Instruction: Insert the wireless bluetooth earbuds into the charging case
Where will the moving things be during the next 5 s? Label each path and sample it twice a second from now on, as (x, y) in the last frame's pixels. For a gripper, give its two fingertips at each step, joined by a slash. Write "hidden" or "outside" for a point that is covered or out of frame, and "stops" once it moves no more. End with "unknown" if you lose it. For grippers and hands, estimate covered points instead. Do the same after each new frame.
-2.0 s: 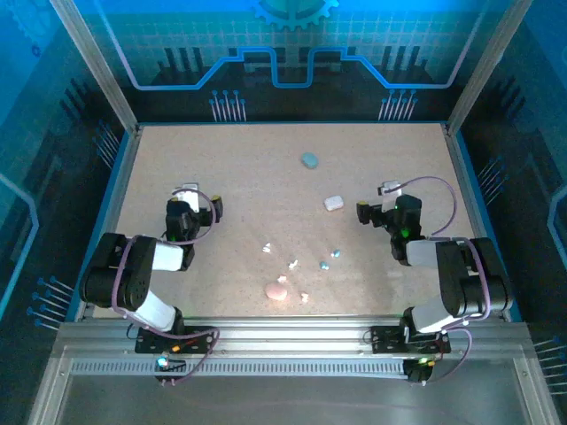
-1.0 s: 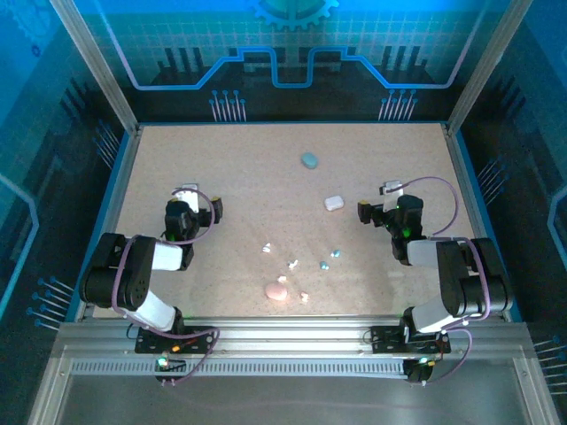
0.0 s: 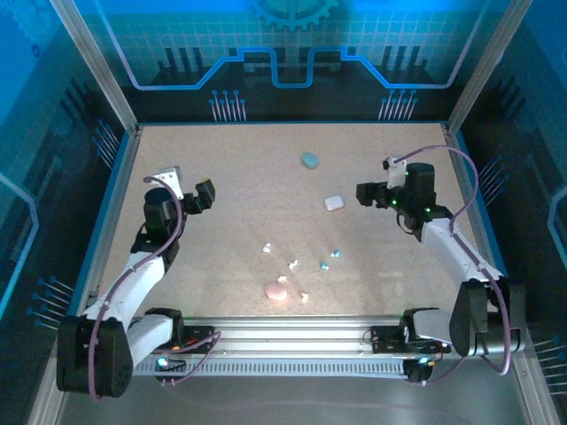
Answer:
white charging case: (334, 203) (334, 203) (334, 203) (334, 203) (333, 207) (330, 212) (331, 212) (331, 212) (320, 191) (309, 188) (306, 189)
robot's left gripper: (175, 186)/(205, 181) (201, 200)/(223, 193) (225, 208)/(246, 204) (224, 207)/(245, 203) (224, 208)/(246, 205) (225, 210)/(247, 206) (225, 209)/(247, 206) (225, 209)/(246, 206) (236, 196)/(252, 192) (281, 180)/(293, 182) (299, 189)/(308, 193)
robot's right gripper: (361, 187)/(386, 184) (341, 196)/(359, 193) (330, 190)/(347, 189) (322, 187)/(337, 187) (322, 200)/(336, 201) (322, 213)/(341, 208) (323, 214)/(338, 206) (326, 217)/(338, 210) (320, 201)/(328, 194) (309, 195)/(314, 181) (307, 196)/(311, 182)

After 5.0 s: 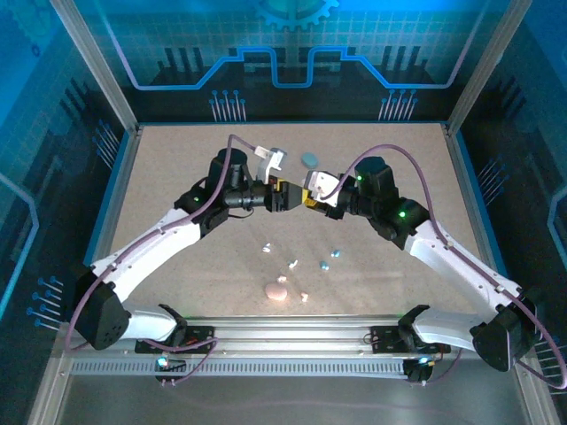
white charging case: (306, 189) (308, 189) (310, 191) (311, 189) (310, 189) (310, 188) (310, 188) (311, 189) (297, 202) (294, 193) (292, 190)
robot's left gripper: (299, 189)/(308, 193) (305, 190)/(308, 192) (306, 191)/(309, 193) (308, 189)/(310, 191) (307, 190)/(311, 194) (309, 194)/(314, 197) (310, 192)/(314, 196) (311, 193)/(314, 196) (296, 202)/(299, 207) (295, 192)/(297, 198) (294, 190)/(296, 195)
robot's right gripper: (307, 196)/(311, 182) (307, 200)/(312, 182) (311, 203)/(319, 182) (312, 197)/(318, 181) (312, 197)/(318, 182) (312, 197)/(317, 181) (311, 198)/(317, 182) (311, 200)/(317, 181) (320, 175)/(333, 154) (304, 192)/(311, 179) (300, 189)/(308, 178)

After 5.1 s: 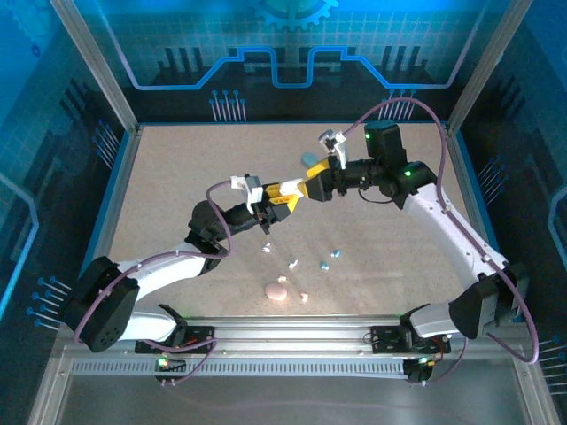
white charging case: (291, 189) (281, 189) (269, 188) (254, 188) (257, 189) stops
white earbud: (267, 248) (267, 248) (267, 248) (267, 248) (267, 248) (267, 248) hidden hidden hidden (291, 240) (292, 239)
robot's left gripper: (294, 190)/(296, 195) (291, 191)/(294, 197) (268, 191)/(272, 196) (256, 191)/(260, 197) (257, 192)/(262, 198) (259, 192)/(264, 198) stops
robot's right gripper: (300, 186)/(308, 175) (297, 175)/(307, 164) (318, 161)/(330, 157) (266, 220)/(276, 215) (255, 241)/(263, 236) (256, 248)/(263, 243) (264, 254)/(270, 249) (265, 255)/(271, 249) (266, 255)/(270, 250) (278, 243)/(283, 239) (288, 239)/(297, 236)

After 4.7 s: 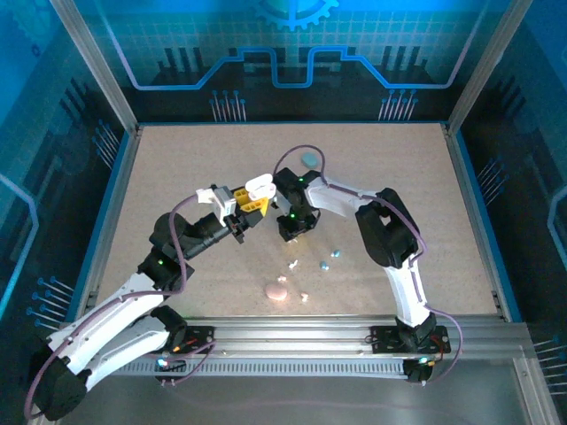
white charging case: (260, 188) (261, 188) (261, 187) (261, 187) (262, 187) (265, 187) (278, 187) (288, 187) (289, 186) (289, 184) (287, 181)
robot's left gripper: (262, 191)/(266, 197) (263, 191)/(267, 197) (263, 191)/(267, 197) (263, 191)/(267, 197) (263, 191)/(267, 197) (264, 191)/(269, 197) (275, 187)/(280, 192) (290, 192)/(294, 197) (291, 188)/(295, 192) stops
robot's right gripper: (288, 239)/(294, 236) (287, 239)/(299, 233) (287, 241)/(297, 233) (288, 241)/(295, 234) (290, 240)/(296, 235) (296, 234)/(302, 230) (318, 181)/(326, 179) (305, 170)/(313, 166) (298, 172)/(305, 167) (294, 170)/(301, 165) (292, 176)/(299, 171)

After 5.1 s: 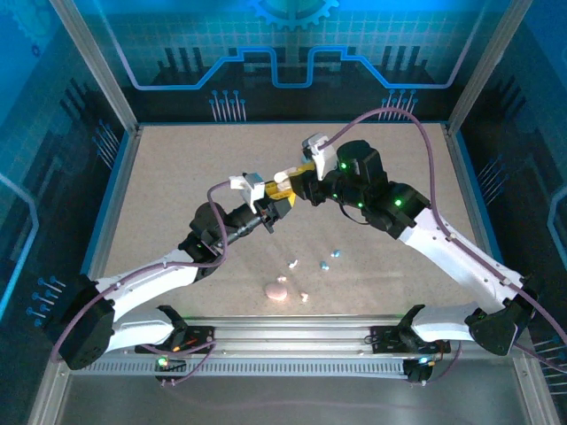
white charging case: (287, 181) (287, 180) (286, 181) (284, 181) (272, 178) stops
white earbud: hidden hidden hidden (293, 182) (281, 178) stops
white earbud: (292, 264) (292, 264) (292, 264) (292, 264) (292, 264) (292, 264) hidden hidden hidden hidden (316, 245)
robot's left gripper: (290, 185)/(294, 189) (289, 184)/(293, 189) (288, 186)/(292, 191) (285, 185)/(289, 191) (271, 181)/(276, 186) stops
robot's right gripper: (292, 176)/(299, 171) (287, 182)/(301, 172) (295, 173)/(314, 163) (321, 163)/(340, 160) (310, 203)/(322, 201) (290, 256)/(298, 247) (285, 265)/(291, 255) (285, 271)/(291, 261) (288, 269)/(293, 261) (292, 255)/(298, 251) (308, 244)/(316, 242)

